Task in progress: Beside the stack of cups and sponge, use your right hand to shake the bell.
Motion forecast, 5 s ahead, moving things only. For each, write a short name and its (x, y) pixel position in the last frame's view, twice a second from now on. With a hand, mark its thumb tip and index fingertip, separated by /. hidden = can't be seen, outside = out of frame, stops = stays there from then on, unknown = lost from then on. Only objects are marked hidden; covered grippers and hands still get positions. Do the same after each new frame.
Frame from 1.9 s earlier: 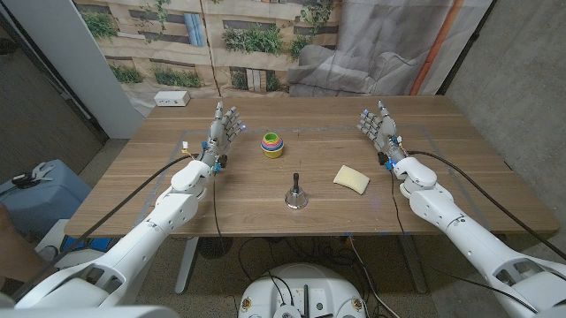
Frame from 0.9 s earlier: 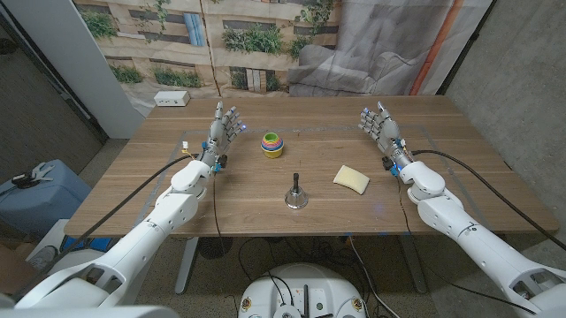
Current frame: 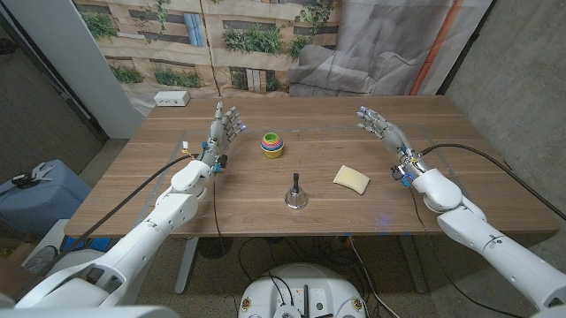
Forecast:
right robot hand: (364, 112)/(362, 108) (357, 129)/(357, 114) (350, 147)/(347, 123) (339, 165)/(335, 134) (327, 181)/(324, 146) (317, 194)/(313, 158) (309, 201)/(306, 164) (301, 201)/(299, 168) (298, 198)/(294, 171) (296, 196)/(294, 172) (294, 193)/(295, 173)

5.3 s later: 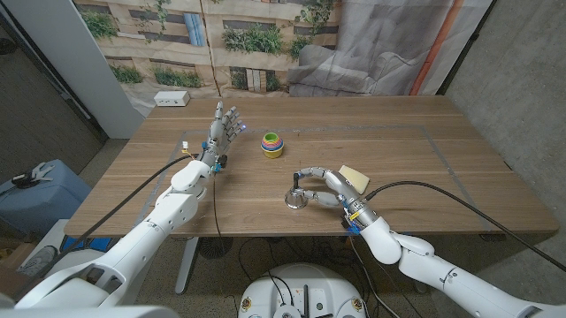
silver handbell with black handle: (296, 195) (296, 195) (296, 195) (296, 195) (296, 193) (297, 191) (300, 186) (304, 178) (307, 165) (310, 155) (314, 151)
right robot hand: (294, 191)/(295, 174) (294, 188)/(296, 176) (293, 186)/(294, 178) (293, 185)/(293, 179) (293, 183)/(293, 178) (294, 181)/(294, 176) (297, 175)/(298, 170) (302, 164)/(302, 159) (306, 151)/(307, 146) (311, 141)/(311, 136) (315, 134)/(315, 130)

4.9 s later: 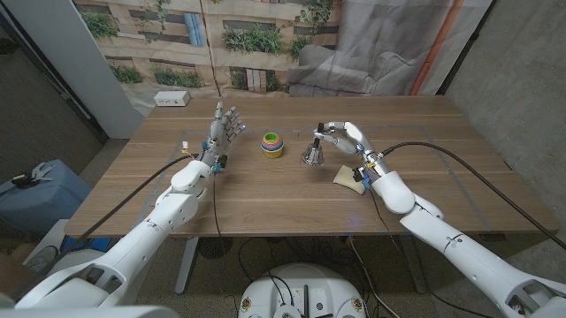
silver handbell with black handle: (314, 151) (315, 149) (316, 148) (316, 148) (314, 148) (312, 148) (312, 145) (312, 141) stops

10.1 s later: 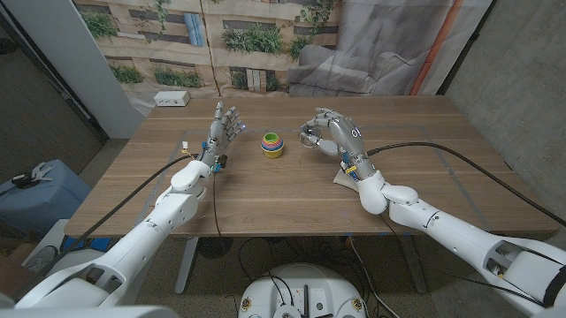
silver handbell with black handle: (310, 137) (309, 138) (310, 142) (310, 147) (309, 154) (308, 162) (306, 169) (304, 177) (303, 179) (303, 181) (301, 183)
right robot hand: (301, 133)/(302, 127) (302, 132)/(304, 125) (305, 130)/(307, 125) (306, 134)/(308, 129) (305, 142)/(306, 136) (303, 150)/(304, 144) (300, 158)/(301, 152) (297, 166)/(299, 159) (297, 169)/(299, 162) (297, 172)/(298, 165) (296, 174)/(298, 167)

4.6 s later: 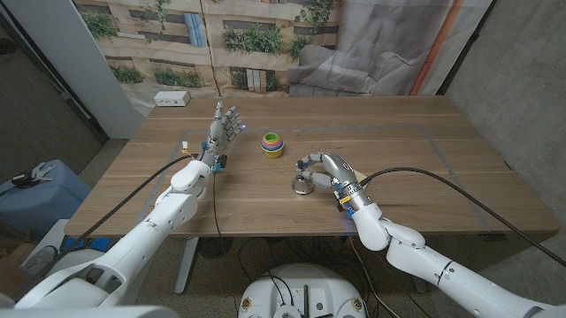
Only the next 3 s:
right robot hand: (297, 173)/(298, 166) (296, 174)/(298, 167) (295, 175)/(297, 163) (294, 177)/(297, 159) (293, 177)/(297, 155) (294, 169)/(298, 150) (299, 154)/(303, 140)

